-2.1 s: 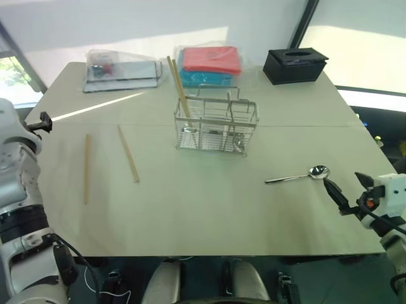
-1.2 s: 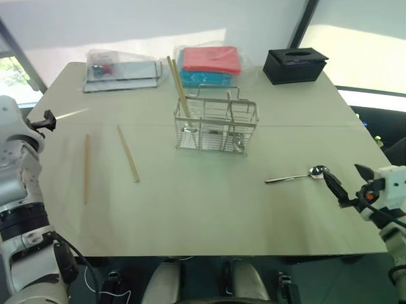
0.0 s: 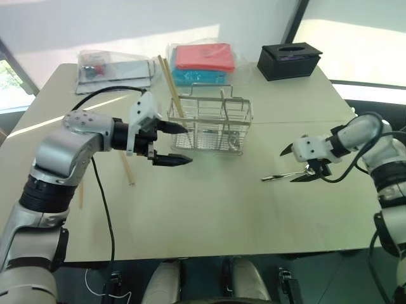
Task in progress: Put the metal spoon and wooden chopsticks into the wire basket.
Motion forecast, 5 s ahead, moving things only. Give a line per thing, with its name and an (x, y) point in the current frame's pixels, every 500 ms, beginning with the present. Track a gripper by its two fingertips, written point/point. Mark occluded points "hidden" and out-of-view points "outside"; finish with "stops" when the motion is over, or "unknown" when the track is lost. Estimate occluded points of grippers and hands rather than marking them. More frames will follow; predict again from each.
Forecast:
metal spoon: (299, 175) (299, 175) (293, 174) (292, 132) (251, 63) (235, 100) (237, 119) (242, 121) stops
wooden chopstick: (87, 168) (87, 168) (87, 168) (87, 168) (87, 168) (87, 168) (87, 168) (87, 168) (87, 168) (88, 164) (100, 127)
left gripper: (188, 131)/(193, 160) (193, 137)/(195, 167) (194, 130)/(198, 160) (181, 106)/(191, 135) (181, 99)/(193, 125) (172, 93)/(186, 119) (131, 89)/(152, 106) (70, 111)/(96, 114) (73, 151)/(89, 150) (82, 148)/(88, 148) (81, 137)/(87, 137)
right gripper: (290, 181)/(280, 156) (287, 182)/(280, 167) (284, 177)/(282, 172) (284, 130)/(284, 127) (246, 63)/(249, 58) (230, 87)/(241, 82) (230, 102)/(249, 79) (236, 138)/(245, 98) (235, 166)/(241, 128) (237, 170)/(244, 133) (242, 169)/(251, 134)

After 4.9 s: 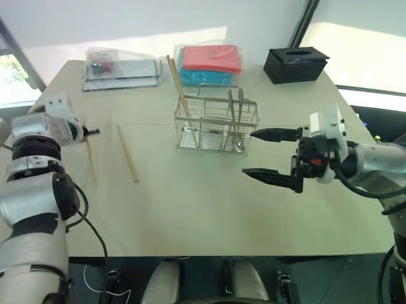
wooden chopstick: (89, 155) (143, 16) (192, 47) (198, 82) (200, 96) stops
wooden chopstick: (128, 154) (128, 154) hidden hidden (128, 154) (128, 154) (128, 154) (128, 154) (123, 123) (140, 57) (180, 46)
left gripper: (81, 137)/(87, 137) outside (190, 15)/(195, 15) (177, 25)/(199, 27) (142, 46)/(171, 45) (117, 110)/(139, 108) (114, 136)/(133, 133) (119, 141)/(127, 139) (113, 107)/(119, 106) (104, 58)/(110, 57) outside
right gripper: (242, 170)/(250, 134) (242, 163)/(254, 130) (243, 163)/(259, 132) (243, 159)/(259, 129) (240, 158)/(254, 127) (234, 158)/(248, 127) (236, 163)/(250, 132) (237, 166)/(251, 136) (240, 165)/(255, 135) (246, 163)/(261, 133) (247, 163)/(264, 133)

